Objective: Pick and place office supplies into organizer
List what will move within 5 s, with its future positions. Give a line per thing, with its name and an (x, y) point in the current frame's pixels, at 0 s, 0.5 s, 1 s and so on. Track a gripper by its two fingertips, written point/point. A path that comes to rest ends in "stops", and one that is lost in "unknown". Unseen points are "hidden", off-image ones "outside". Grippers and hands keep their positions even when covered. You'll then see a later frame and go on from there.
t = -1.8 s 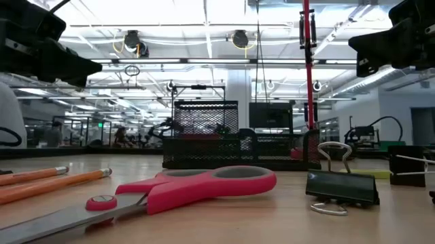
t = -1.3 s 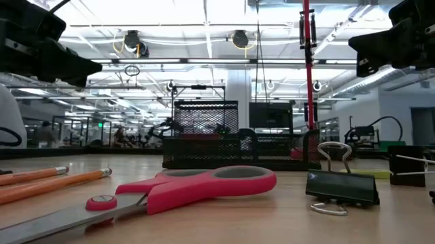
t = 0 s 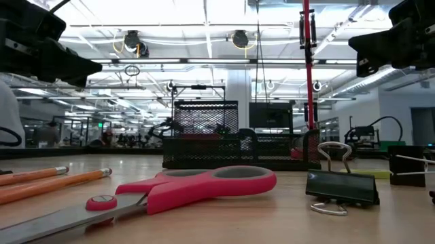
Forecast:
robot's left gripper: (101, 68)/(100, 67) (101, 68)/(100, 67) (101, 68)/(100, 67) (101, 68)/(100, 67) (101, 68)/(100, 67) (101, 68)/(100, 67) (101, 68)/(100, 67) (101, 68)/(100, 67) (110, 36)/(109, 35) stops
robot's right gripper: (350, 42)/(350, 42) (350, 42)/(350, 42) (350, 42)/(350, 42) (350, 42)/(350, 42) (350, 42)/(350, 42) (350, 42)/(350, 42) (350, 42)/(350, 42) (350, 41)/(350, 41) (350, 37)/(349, 38) (342, 33)/(341, 34) (331, 11)/(328, 14)

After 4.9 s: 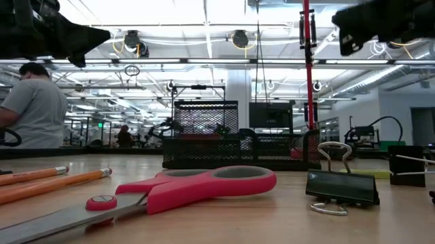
black binder clip: (410, 166) (410, 166) (410, 166) (410, 166) (410, 166) (410, 166) (410, 166) (410, 166) (410, 166) (402, 135) (372, 95)
small yellow box: (366, 174) (366, 174) (366, 174) (366, 174) (366, 174) (366, 174) (369, 173) (372, 172) (376, 170) stops
robot's right gripper: (334, 16)/(331, 19) outside/(314, 1) (368, 37)/(346, 57) outside/(392, 122) outside/(399, 147) (431, 142)/(392, 141) (425, 151)/(385, 146) (425, 164)/(386, 157) (422, 169)/(399, 165) (409, 164)/(408, 163) (365, 83)/(365, 83)

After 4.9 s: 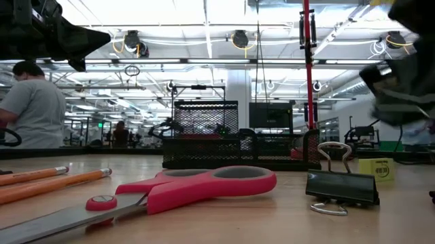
black binder clip: (396, 107) (308, 62) (253, 63) (225, 104) (211, 134) (209, 153) stops
robot's right gripper: (390, 112)/(390, 112) (316, 54)/(316, 54) (240, 76)/(240, 76) (216, 119)/(216, 119) (223, 128)/(223, 128) (223, 128)/(224, 128) (227, 81)/(227, 82) (273, 26)/(265, 36) (411, 32)/(336, 80) outside/(426, 121) outside/(407, 131)

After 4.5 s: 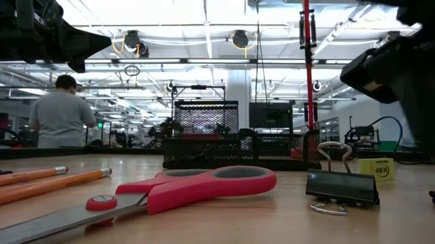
black binder clip: (433, 197) (432, 196) (431, 194) (395, 164) (336, 116) (276, 67) (223, 96) (216, 124) (219, 136) (216, 143) (214, 150)
robot's right gripper: outside/(423, 125) outside/(408, 132) outside/(422, 137) outside outside (293, 31)/(293, 31) (226, 77)/(226, 77) (218, 106)/(218, 106) (222, 118)/(222, 118) (217, 118)/(217, 118) (216, 134)/(217, 133)

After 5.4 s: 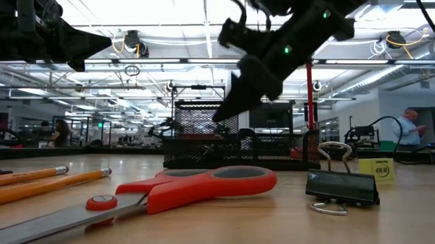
black binder clip: (341, 184) (341, 184) (341, 184) (341, 184) (323, 178) (310, 189) (309, 190) (302, 190) (302, 190) (302, 190) (299, 189)
robot's right gripper: (217, 116)/(218, 115) (234, 43)/(230, 48) (294, 24)/(278, 40) (343, 54)/(302, 89) (336, 150)/(306, 160) (327, 165)/(309, 168) (342, 163)/(316, 161) (347, 109)/(318, 109) (328, 101)/(294, 101) (328, 110)/(289, 110) (314, 113)/(285, 113)

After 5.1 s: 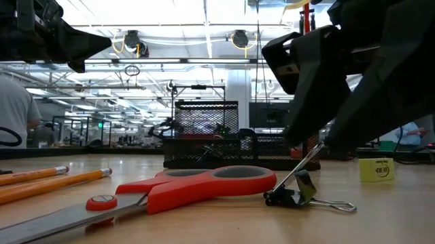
black binder clip: (298, 189) (308, 191) (298, 184) (265, 157) (227, 124) (213, 117) (220, 134) (221, 144) (219, 149) stops
robot's right gripper: (320, 114)/(290, 114) (312, 156)/(283, 151) (294, 143)/(290, 143) (281, 54)/(281, 54) (216, 92)/(216, 91) (211, 100)/(211, 100) (222, 115)/(222, 115) (220, 128)/(220, 127) (219, 128)/(221, 125) (224, 48)/(224, 50) outside

